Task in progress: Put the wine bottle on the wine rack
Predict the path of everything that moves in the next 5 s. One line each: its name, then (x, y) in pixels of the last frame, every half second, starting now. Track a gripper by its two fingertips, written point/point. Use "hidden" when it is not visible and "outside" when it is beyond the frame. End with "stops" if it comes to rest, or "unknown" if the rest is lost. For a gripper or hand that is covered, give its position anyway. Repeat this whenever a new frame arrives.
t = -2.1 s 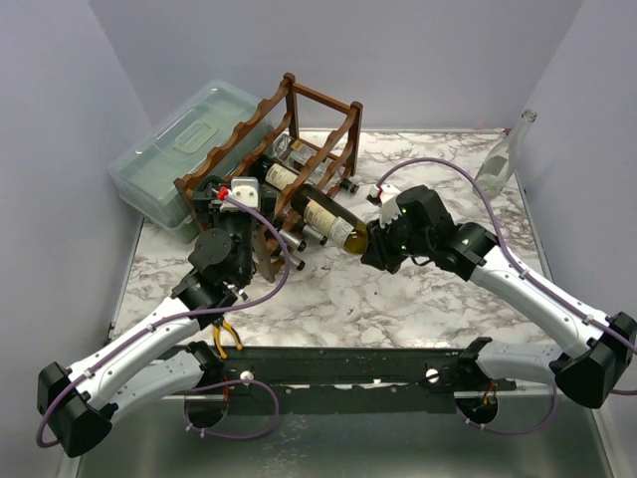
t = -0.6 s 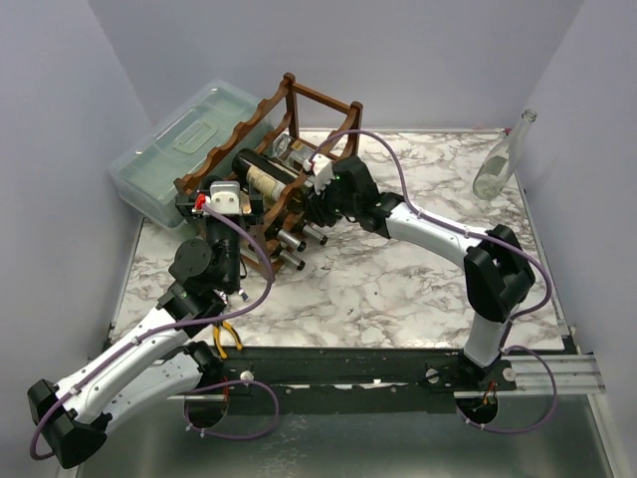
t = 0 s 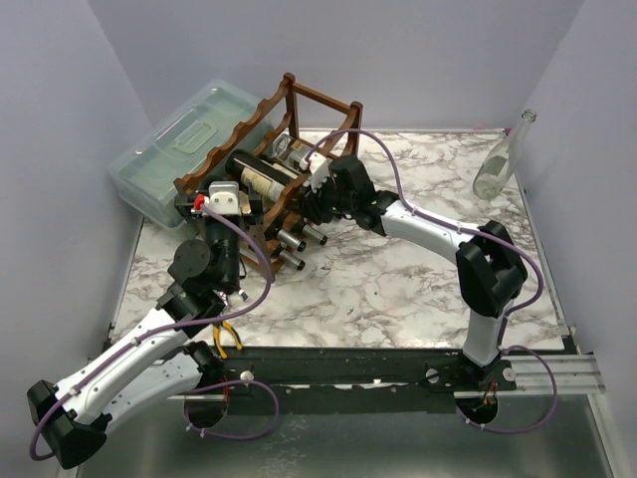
clear glass bottle: (500, 163) (500, 163) (500, 163) (500, 163) (500, 163) (500, 163) (495, 165) (454, 189) (403, 230) (368, 267) (358, 263)
robot's left gripper: (203, 182)/(249, 182) (206, 182)/(252, 182) (208, 182)/(254, 182) (209, 183)/(255, 183) (209, 184)/(254, 184) (209, 184)/(254, 184) (216, 183)/(262, 186) (252, 183)/(294, 196) (307, 196)/(338, 223) (350, 237)/(370, 271) (351, 239)/(371, 272)
robot's right gripper: (300, 213)/(308, 204) (296, 209)/(313, 192) (337, 212)/(361, 195) (445, 126)/(481, 138) (520, 107)/(553, 128) (507, 121)/(534, 137) (509, 134)/(521, 139) (445, 157)/(459, 159) (406, 205)/(418, 205) (384, 229)/(392, 231) (383, 222)/(388, 224)

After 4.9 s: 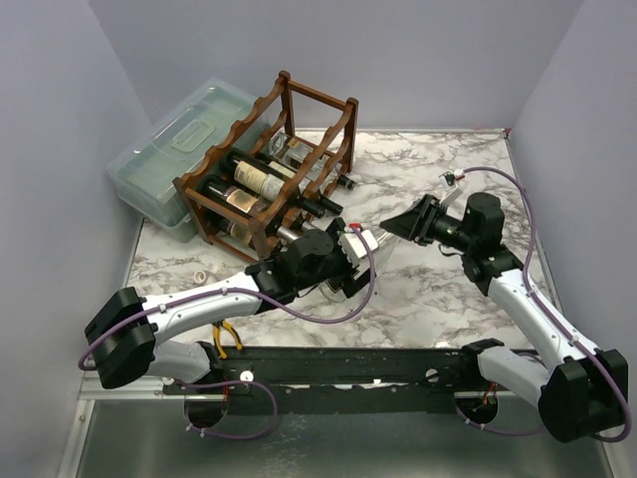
clear glass bottle: (359, 264) (351, 260) (344, 266) (333, 274) (336, 281) (339, 281) (358, 278) (383, 261) (374, 218) (362, 191) (344, 188)
robot's left gripper: (353, 240)/(372, 274) (347, 239)/(365, 269) (329, 247)/(339, 279) (324, 253)/(325, 285) (324, 257)/(322, 289) (325, 260)/(323, 292) (335, 251)/(340, 290) (299, 204)/(329, 237) (217, 180)/(261, 177) stops
robot's right gripper: (382, 223)/(388, 225) (384, 220)/(388, 221) (391, 223)/(408, 219) (367, 288)/(382, 273) (363, 308)/(375, 297) (365, 306)/(370, 301) (383, 305)/(392, 301) (402, 295)/(413, 292) (390, 253)/(401, 249) (378, 225)/(388, 221) (366, 222)/(375, 218)

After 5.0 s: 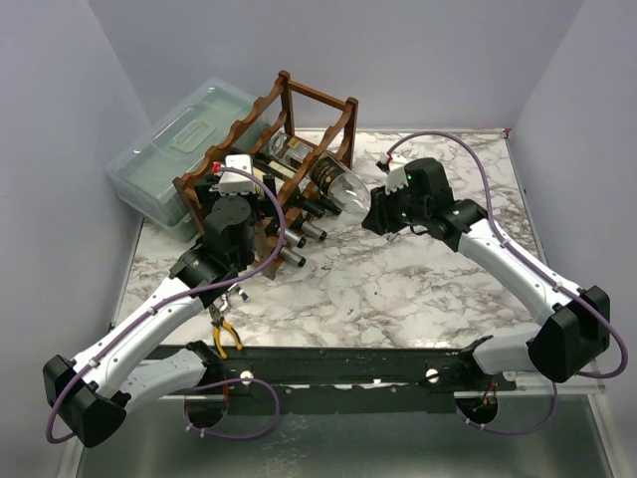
clear glass bottle: (344, 188) (327, 173) (305, 159) (295, 154) (293, 146) (292, 145) (290, 147) (286, 150) stops
robot's left gripper: (220, 184)/(263, 182) (222, 184)/(265, 182) (217, 182)/(260, 179) (214, 181)/(258, 177) (212, 181)/(256, 177) (208, 181)/(252, 176) (199, 182)/(243, 174) stops
robot's right gripper: (366, 222)/(375, 217) (352, 208)/(360, 202) (335, 191)/(342, 183) (326, 184)/(332, 176) (322, 175)/(328, 167) (322, 174)/(327, 166) (321, 175)/(326, 166) (316, 178)/(322, 169) (303, 172)/(313, 155) (310, 183)/(322, 162) (323, 181)/(330, 165)

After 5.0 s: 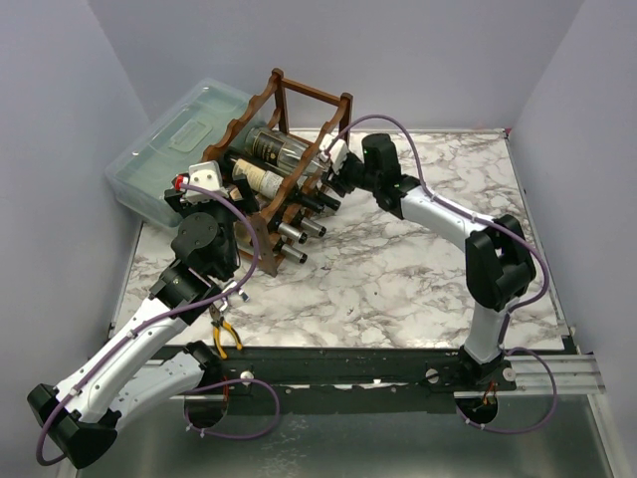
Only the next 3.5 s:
robot's left gripper: (198, 182)/(241, 174) (200, 182)/(243, 174) (200, 182)/(243, 175) (201, 182)/(243, 175) (201, 182)/(243, 175) (201, 182)/(244, 175) (210, 177)/(255, 175) (179, 151)/(231, 151)
robot's right gripper: (323, 181)/(330, 165) (326, 184)/(332, 170) (325, 179)/(329, 170) (321, 176)/(325, 166) (321, 196)/(336, 170) (347, 176)/(376, 154) (402, 162)/(441, 161) (445, 159)/(484, 160)

